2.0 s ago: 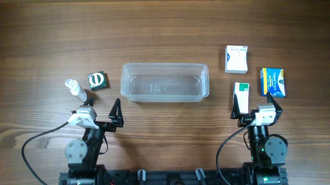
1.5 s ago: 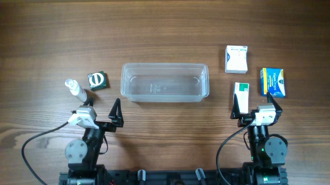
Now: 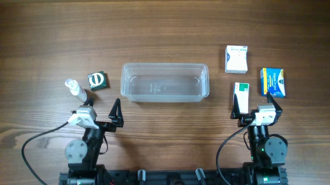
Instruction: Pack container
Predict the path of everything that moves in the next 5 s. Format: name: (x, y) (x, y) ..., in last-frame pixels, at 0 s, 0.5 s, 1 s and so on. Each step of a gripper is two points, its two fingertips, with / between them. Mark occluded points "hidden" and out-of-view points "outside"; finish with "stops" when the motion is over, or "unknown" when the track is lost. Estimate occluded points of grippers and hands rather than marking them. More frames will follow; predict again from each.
blue and yellow VapoDrops box: (272, 82) (272, 82) (272, 82) (272, 82) (272, 82) (272, 82) (272, 82) (272, 82) (272, 83) (272, 83) (273, 73)
robot's right gripper: (237, 95)/(267, 93) (237, 94)/(267, 92) (238, 64)/(268, 61) (227, 50)/(254, 48) (250, 65)/(275, 71) (262, 76)/(286, 85) (267, 69)/(291, 76) (262, 76)/(285, 83) (263, 81)/(279, 86) (262, 81)/(279, 87) (272, 67)/(290, 74)

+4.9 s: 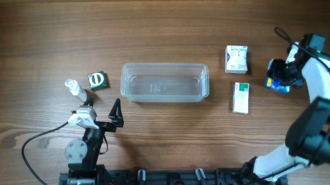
blue and yellow VapoDrops box: (278, 77) (250, 57) (213, 58) (194, 67) (192, 73) (193, 76) (194, 76) (193, 75) (191, 76) (188, 81) (186, 83)
robot's right gripper: (270, 73)/(288, 79) (252, 48)/(269, 53) (194, 56)/(211, 56) (180, 70)/(198, 72) (183, 74)/(201, 76) (184, 76)/(202, 78) (185, 76)/(203, 78) (184, 75)/(202, 77) (182, 75)/(200, 77) stops

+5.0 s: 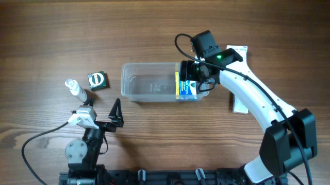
white box with blue print: (236, 59) hidden (236, 59) (236, 59) (236, 59) (236, 59) (234, 62) (231, 61) (218, 54) (190, 72) (191, 75)
robot's right gripper: (181, 74)/(201, 76) (189, 54)/(217, 51) (226, 43)/(252, 47) (219, 52)/(241, 54) (223, 51)/(246, 53) (224, 55)/(247, 57) (225, 60)/(241, 61) (223, 59)/(239, 62) (202, 57)/(219, 58) (179, 75)/(197, 75) (183, 74)/(201, 74)

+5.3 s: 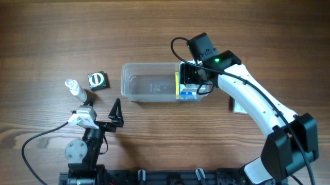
robot's right gripper: (182, 76)/(200, 77) (179, 77)/(201, 77) (174, 78)/(195, 77) (170, 83)/(191, 81) (216, 86)/(243, 90) (229, 90)/(254, 98) (230, 88)/(255, 93) (227, 93)/(250, 96) (228, 96)/(246, 99) (229, 98)/(242, 100) (230, 97)/(240, 99)

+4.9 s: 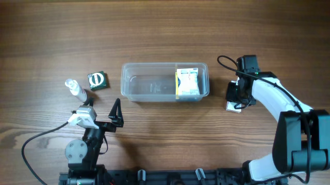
slim white and green box: (236, 97) (234, 90) (238, 65) (200, 60) (171, 67) (163, 70) (161, 73) hidden hidden hidden hidden
robot's right gripper: (230, 97)/(239, 99) (228, 88)/(239, 90) (230, 66)/(242, 67) (190, 62)/(201, 56) (161, 70)/(169, 63) (154, 73)/(162, 66) (153, 74)/(158, 66) (153, 80)/(156, 71) (153, 82)/(156, 73) (155, 84)/(157, 76) (158, 86)/(160, 75)

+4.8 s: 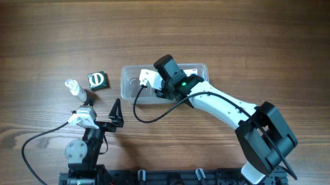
slim white and green box: hidden (158, 85) (157, 82) (157, 82) (157, 82) (157, 82) (157, 82) (157, 82) (157, 82) (158, 81) (159, 79)
robot's right gripper: (157, 86)/(159, 77) (157, 86)/(161, 68) (150, 83)/(159, 64) (133, 91)/(150, 77) (156, 87)/(168, 84) (159, 83)/(166, 82) (159, 90)/(165, 88) (159, 91)/(165, 89) (160, 91)/(165, 89) (165, 86)/(169, 85) (167, 84)/(172, 82)

